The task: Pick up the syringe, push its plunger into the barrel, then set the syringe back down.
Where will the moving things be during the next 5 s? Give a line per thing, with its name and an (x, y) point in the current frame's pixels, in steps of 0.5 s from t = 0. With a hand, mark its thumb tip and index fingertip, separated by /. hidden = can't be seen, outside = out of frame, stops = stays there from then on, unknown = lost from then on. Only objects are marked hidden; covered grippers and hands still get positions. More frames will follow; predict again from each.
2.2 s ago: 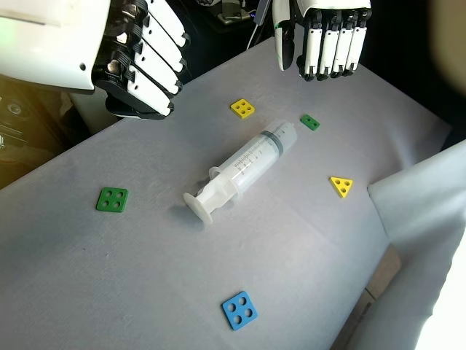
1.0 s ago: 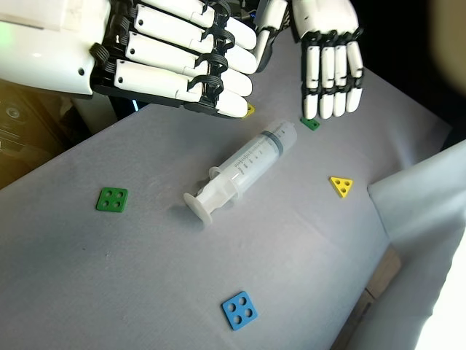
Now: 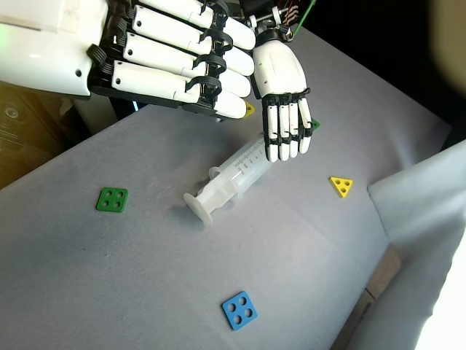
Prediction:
large clear plastic syringe: (242, 168) (242, 168) (242, 168) (242, 168) (242, 168) (242, 168) (241, 168) (238, 167) (236, 166) (246, 159) (261, 149)
left robot hand: (173, 4)/(254, 42) (174, 3)/(254, 41) (174, 3)/(254, 39) (175, 2)/(254, 38) (175, 0)/(256, 31) (175, 0)/(254, 24) (179, 1)/(258, 33) (186, 2)/(265, 52) (194, 3)/(272, 71) (194, 24)/(260, 118) (186, 63)/(232, 181)
right robot hand: (222, 118)/(272, 160) (222, 129)/(271, 171) (223, 139)/(269, 182) (223, 149)/(268, 192) (221, 153)/(269, 196) (220, 154)/(269, 197) (222, 154)/(266, 195) (226, 152)/(261, 190) (230, 150)/(256, 185) (239, 143)/(267, 180) (250, 134)/(285, 174)

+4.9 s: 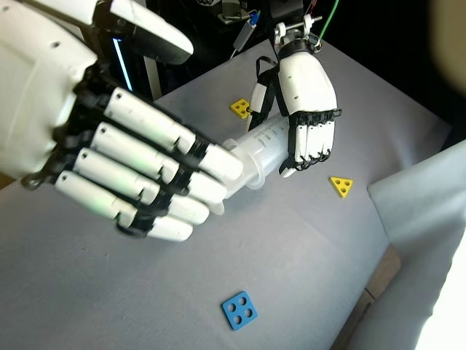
large clear plastic syringe: (261, 150) (260, 146) (255, 145) (256, 145) (264, 145) (272, 146) (285, 134) (278, 135) (270, 135) (259, 139) (247, 143)
left robot hand: (191, 51)/(241, 170) (167, 110)/(196, 223) (188, 128)/(205, 224) (235, 108)/(247, 202) (252, 105)/(259, 199) (272, 109)/(272, 198) (297, 85)/(298, 175) (270, 96)/(285, 195) (244, 107)/(272, 215) (214, 111)/(257, 182) (190, 116)/(239, 145)
right robot hand: (250, 135)/(284, 175) (253, 128)/(288, 169) (249, 125)/(285, 168) (248, 125)/(284, 169) (255, 125)/(291, 169) (262, 125)/(299, 167) (266, 126)/(301, 166) (260, 125)/(294, 167) (254, 124)/(287, 167) (247, 128)/(274, 169) (235, 133)/(256, 170)

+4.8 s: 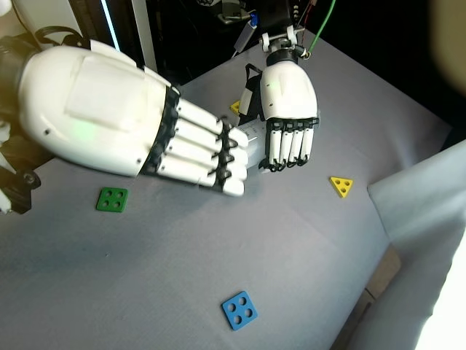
large clear plastic syringe: (251, 141) (242, 145) (240, 147) (241, 148) (243, 150) stops
left robot hand: (195, 111)/(247, 141) (186, 121)/(231, 150) (189, 125)/(234, 156) (190, 124)/(233, 153) (189, 122)/(232, 151) (189, 121)/(231, 149) (189, 120)/(230, 148) (188, 120)/(230, 148) (188, 119)/(230, 147) (188, 119)/(230, 147) (187, 110)/(229, 136)
right robot hand: (242, 131)/(263, 170) (227, 135)/(248, 170) (225, 137)/(245, 172) (226, 137)/(244, 174) (228, 138)/(245, 179) (229, 139)/(245, 180) (230, 139)/(246, 180) (230, 139)/(248, 180) (231, 138)/(249, 179) stops

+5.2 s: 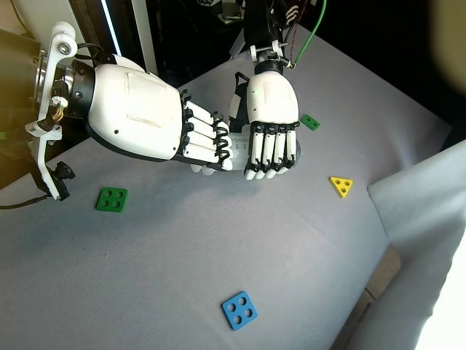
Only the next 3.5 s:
large clear plastic syringe: (246, 151) (241, 156) (237, 162) (237, 168) (237, 163) stops
left robot hand: (186, 104)/(228, 129) (186, 96)/(231, 128) (188, 89)/(235, 126) (194, 85)/(239, 123) (202, 82)/(253, 115) (207, 54)/(258, 89) (211, 13)/(264, 42) (211, 0)/(264, 18)
right robot hand: (233, 136)/(249, 179) (219, 122)/(258, 181) (210, 111)/(266, 183) (217, 109)/(270, 184) (229, 97)/(288, 179) (241, 73)/(301, 148) (253, 57)/(319, 119) (247, 55)/(321, 108)

